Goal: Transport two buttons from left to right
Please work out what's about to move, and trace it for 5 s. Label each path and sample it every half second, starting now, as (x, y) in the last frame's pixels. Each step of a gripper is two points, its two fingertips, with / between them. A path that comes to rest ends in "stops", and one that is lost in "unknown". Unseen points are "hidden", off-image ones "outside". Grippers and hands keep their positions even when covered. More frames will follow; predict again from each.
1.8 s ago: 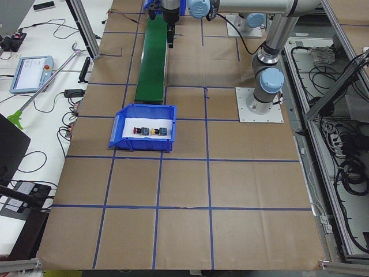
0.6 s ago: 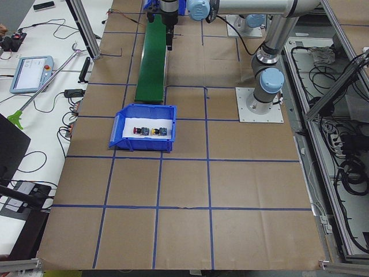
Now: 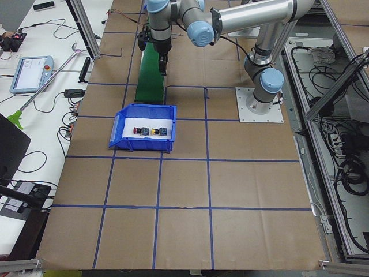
yellow push button: (160, 132) (160, 132) (160, 132) (160, 132) (160, 132) (160, 132) (159, 128) (159, 122) (157, 113) (151, 92) (148, 79)
robot's left gripper: (165, 71)/(166, 58) (159, 103)/(160, 88) (151, 119)/(153, 104) (154, 130)/(155, 114) (157, 134)/(157, 119) (159, 137)/(159, 124) (160, 135)/(160, 127) (160, 130)/(160, 124) (157, 120)/(157, 113) (150, 104)/(150, 98) (148, 79)/(149, 73)

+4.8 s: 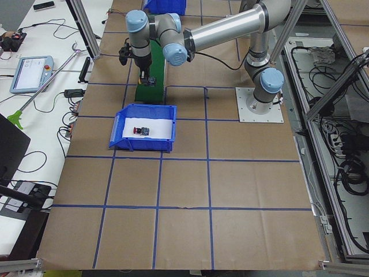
yellow push button: (148, 81) (148, 76) (149, 72) (150, 73) (151, 74) (151, 72) (152, 70) hidden hidden hidden (152, 60)
robot's left gripper: (147, 90)/(148, 84) (149, 72)/(150, 67) (149, 79)/(149, 74) (150, 81)/(150, 75) (149, 75)/(149, 64) (153, 69)/(153, 57) (146, 78)/(146, 66) (140, 98)/(142, 84) (138, 117)/(140, 103) (137, 124)/(139, 109) (139, 133)/(141, 118)

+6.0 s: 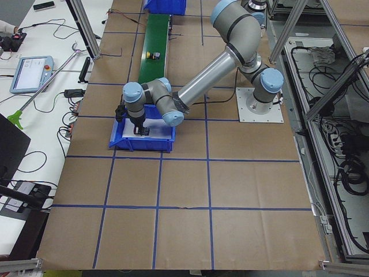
yellow push button: (153, 55) hidden hidden hidden hidden hidden hidden hidden hidden hidden (156, 32)
red push button: (141, 131) (143, 123) (145, 115) (148, 102) (151, 85) (153, 75) (153, 77) (152, 78) (151, 80) (152, 78) (152, 75)
robot's left gripper: (141, 136)/(142, 128) (140, 131)/(141, 124) (144, 120)/(145, 113) (145, 111)/(146, 105) (151, 91)/(151, 85) (154, 80)/(153, 75) (152, 84)/(151, 79) (151, 86)/(151, 81) (148, 86)/(148, 77) (149, 78)/(149, 66) (159, 61)/(160, 50)
robot's right gripper: outside outside outside outside outside outside (168, 2)/outside (159, 12)/(159, 5) (155, 22)/(156, 15) (156, 27)/(157, 20) (155, 31)/(156, 25)

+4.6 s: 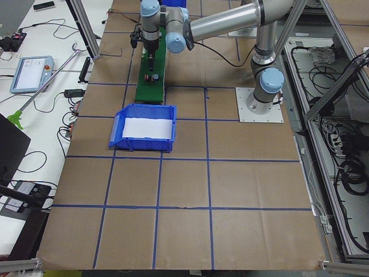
red push button: (152, 77) (152, 75) (152, 73) (152, 71) (152, 68) (153, 65) (153, 62) (154, 59) (154, 57) (154, 54) (155, 52)
robot's left gripper: (151, 74)/(151, 62) (162, 59)/(163, 47) (167, 55)/(168, 44) stops
robot's right gripper: (156, 27)/(157, 21) (155, 31)/(156, 25) (155, 34)/(156, 28) (156, 33)/(156, 28) (153, 17)/(153, 14) outside outside outside (171, 0)/outside (175, 5)/(174, 2) (176, 7)/(176, 4)

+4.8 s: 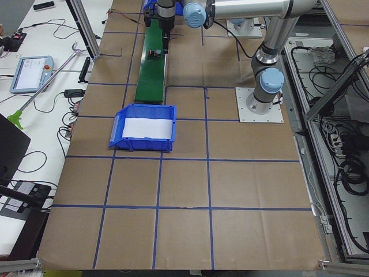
red push button: (155, 53) (155, 51) (155, 48) (155, 46) (156, 44) (156, 41) (156, 39) (156, 37) (157, 35) (157, 33) (157, 31)
robot's right gripper: (176, 6)/(176, 4) (176, 6)/(175, 2) outside outside outside outside (158, 4)/outside (157, 11)/(158, 4) (155, 20)/(157, 13) (155, 27)/(157, 21) (157, 33)/(159, 27)

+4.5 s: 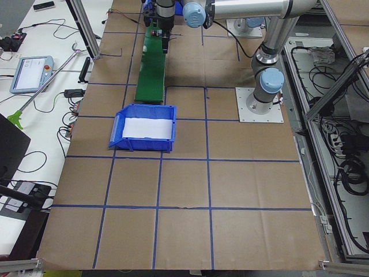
robot's right gripper: (155, 27)/(157, 21) (157, 33)/(159, 26) (160, 36)/(161, 31) (157, 26)/(157, 22) outside outside outside outside (165, 3)/(165, 1) (163, 4)/(163, 1) outside

